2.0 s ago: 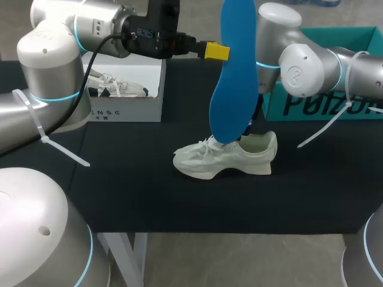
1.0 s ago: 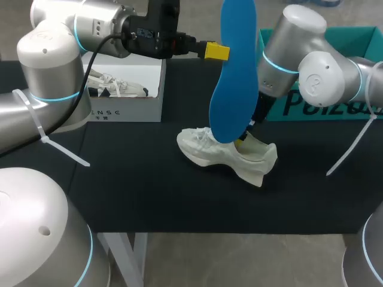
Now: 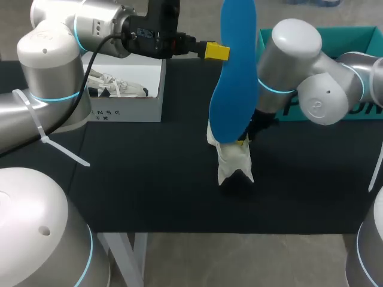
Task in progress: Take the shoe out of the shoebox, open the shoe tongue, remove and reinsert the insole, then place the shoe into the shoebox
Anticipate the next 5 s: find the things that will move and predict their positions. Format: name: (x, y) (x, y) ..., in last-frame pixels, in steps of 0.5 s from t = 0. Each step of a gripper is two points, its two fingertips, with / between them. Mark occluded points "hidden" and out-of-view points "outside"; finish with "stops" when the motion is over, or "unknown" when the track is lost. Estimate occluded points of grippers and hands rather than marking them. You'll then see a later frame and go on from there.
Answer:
right gripper: (234, 140)/(237, 143) (235, 140)/(239, 143) (233, 136)/(241, 145) (232, 127)/(253, 146) (242, 122)/(264, 142) (241, 112)/(255, 133) (249, 105)/(260, 127) (259, 99)/(269, 121) (276, 87)/(279, 112) (281, 73)/(281, 102) (280, 62)/(277, 93)

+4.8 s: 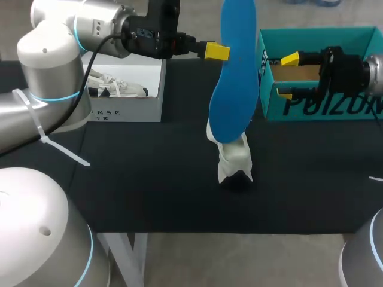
black and blue insole: (235, 72) (236, 68) (248, 56) (244, 52) (239, 59) (239, 67) (240, 71) (241, 74) (246, 87) (257, 89) (256, 87)
left gripper: (229, 54)/(228, 56) (230, 51)/(229, 53) (237, 48)/(237, 45) (233, 51)/(234, 47) (228, 58)/(230, 55) (225, 71)/(228, 67) (229, 80)/(231, 76) (233, 87)/(235, 84) (239, 95)/(241, 92) (252, 97)/(254, 94) (251, 95)/(253, 92)
right gripper: (281, 62)/(278, 93) (278, 61)/(276, 92) (278, 61)/(276, 92) (278, 61)/(276, 92) (278, 61)/(276, 92) (280, 56)/(277, 87) (277, 52)/(274, 83) (272, 48)/(271, 80) (270, 50)/(269, 80) (259, 59)/(260, 75) (258, 65)/(259, 74)

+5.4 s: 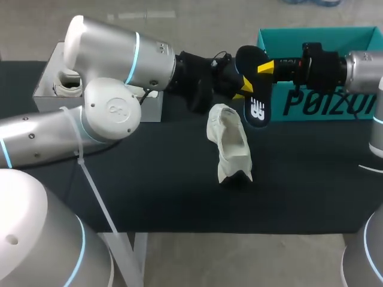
black and blue insole: (254, 85) (255, 90) (253, 93) (251, 95) (250, 98) (253, 99) (256, 95) (257, 94) (258, 95) (260, 95) (263, 91)
left gripper: (251, 94)/(253, 90) (229, 84)/(251, 63) (229, 76)/(259, 59) (230, 68)/(266, 54) (231, 64)/(271, 52) (230, 59)/(272, 51) (234, 56)/(276, 51) (238, 56)/(279, 51) (238, 51)/(279, 43) (238, 42)/(275, 25) (229, 35)/(259, 7)
right gripper: (257, 69)/(259, 74) (258, 73)/(259, 77) (256, 76)/(257, 80) (253, 79)/(255, 83) (253, 82)/(254, 86) (256, 83)/(257, 87) (259, 79)/(260, 83) (259, 77)/(260, 81) (260, 79)/(261, 83) (262, 79)/(263, 83) (265, 75)/(266, 78)

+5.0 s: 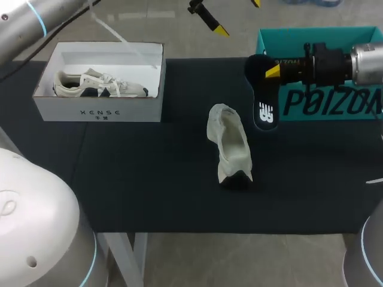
black and blue insole: (263, 91) (264, 89) (264, 88) (267, 80) (265, 70) (259, 68) (256, 71) (255, 74) (251, 75) (245, 76) (241, 76)
left gripper: (229, 35)/(259, 7) (233, 36)/(251, 4) (236, 36)/(243, 1) (231, 48)/(237, 19) (232, 61)/(239, 34) (242, 70)/(248, 40) (248, 74)/(254, 45) (250, 65)/(253, 56) (246, 63)/(247, 59) (240, 64)/(242, 60) (235, 64)/(237, 61)
right gripper: (265, 75)/(266, 78) (266, 73)/(267, 77) (266, 71)/(267, 75) (270, 63)/(271, 67) (268, 53)/(269, 57) (261, 51)/(262, 55) (257, 55)/(258, 59) (257, 57)/(258, 61) (265, 67)/(271, 79) (273, 79)/(286, 102) (288, 88)/(305, 113)

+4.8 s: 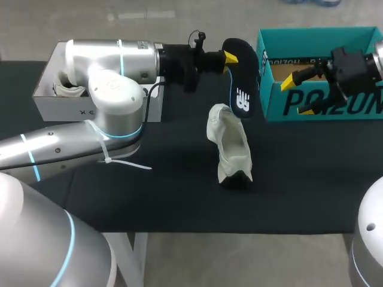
black and blue insole: (242, 77) (239, 75) (241, 78) (239, 78) (237, 90) (238, 113) (240, 138) (242, 157) (243, 152) (243, 148) (240, 150)
left gripper: (236, 65)/(238, 61) (234, 63)/(236, 60) (233, 66)/(236, 63) (231, 66)/(234, 63) (229, 78)/(232, 75) (230, 103)/(234, 100) (234, 129)/(238, 126) (238, 150)/(241, 146) (239, 146)/(242, 143) (240, 142)/(243, 139) (238, 146)/(240, 143)
right gripper: (281, 88)/(298, 113) (299, 88)/(315, 113) (318, 92)/(335, 113) (330, 90)/(346, 110) (335, 88)/(350, 109) stops

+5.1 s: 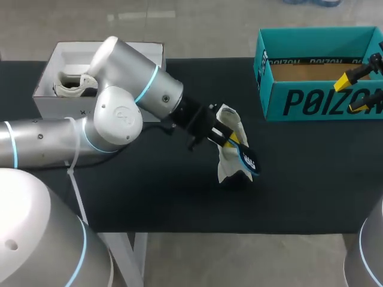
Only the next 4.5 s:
black and blue insole: (239, 150) (238, 148) (237, 147) (237, 146) (237, 145) (237, 143) (236, 143) (236, 142) (235, 141) (233, 141)
left gripper: (238, 147)/(240, 144) (236, 145)/(238, 142) (234, 148)/(239, 141) (233, 151)/(240, 140) (232, 150)/(240, 140) (234, 145)/(236, 142) (234, 150)/(240, 141) (232, 155)/(240, 144) stops

